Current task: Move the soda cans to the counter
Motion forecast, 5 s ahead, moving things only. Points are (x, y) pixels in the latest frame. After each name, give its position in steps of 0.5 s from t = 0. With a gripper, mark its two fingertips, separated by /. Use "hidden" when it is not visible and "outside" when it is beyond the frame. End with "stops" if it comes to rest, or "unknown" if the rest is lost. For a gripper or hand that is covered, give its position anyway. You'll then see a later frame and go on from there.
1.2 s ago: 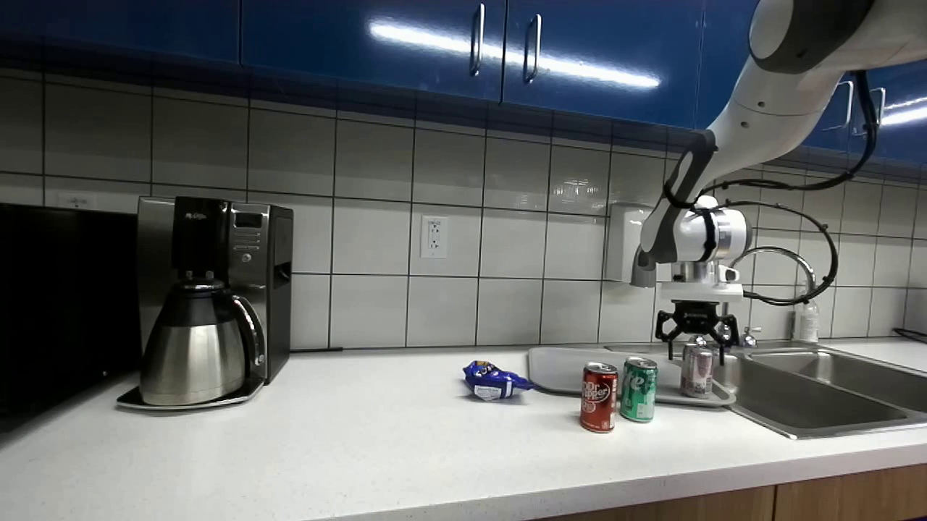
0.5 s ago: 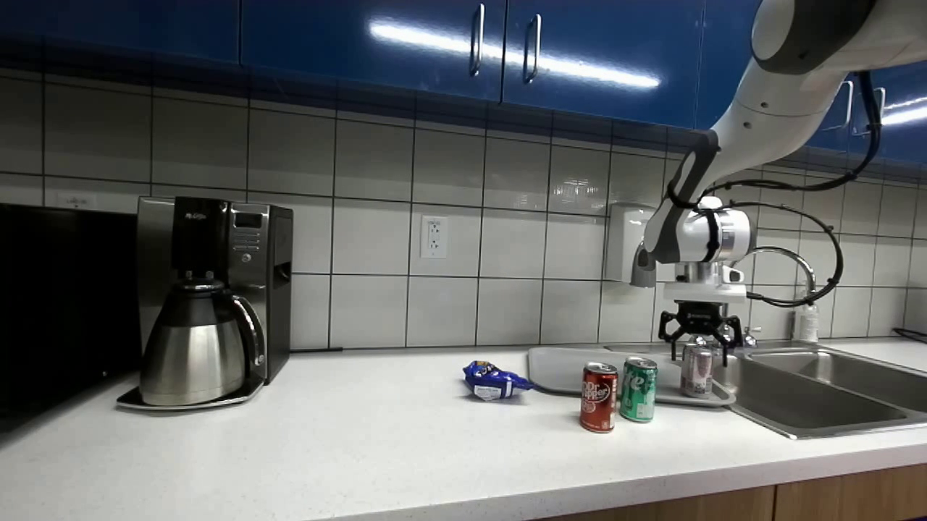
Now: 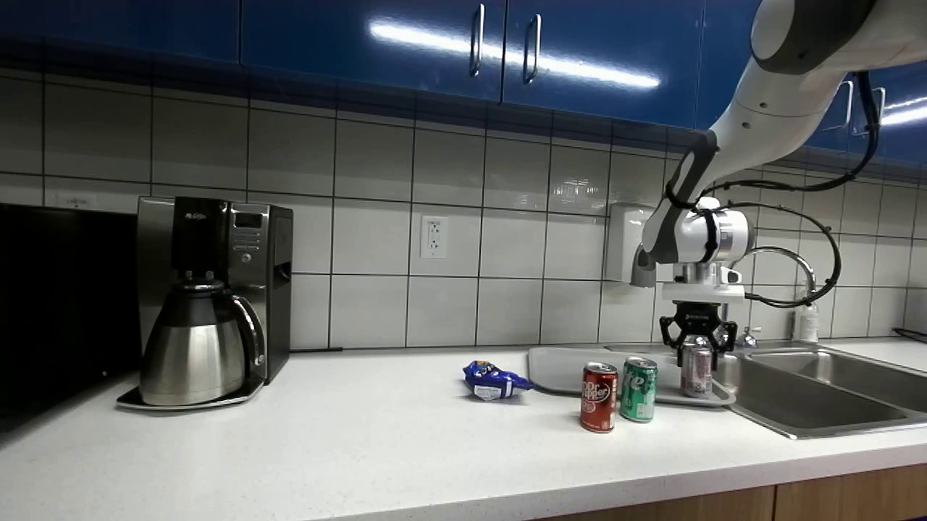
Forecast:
silver soda can: (697, 370) (694, 369) (691, 361) (689, 352) (684, 357) (689, 368) (699, 382) (704, 393) stops
gripper: (714, 370)/(683, 366) (713, 369)/(682, 366) (708, 359)/(677, 356) (708, 350)/(676, 346) (702, 354)/(670, 350) (705, 365)/(671, 361) (718, 380)/(682, 377) (724, 389)/(688, 386) (733, 387)/(681, 382) (733, 379)/(679, 374) (726, 354)/(673, 352)

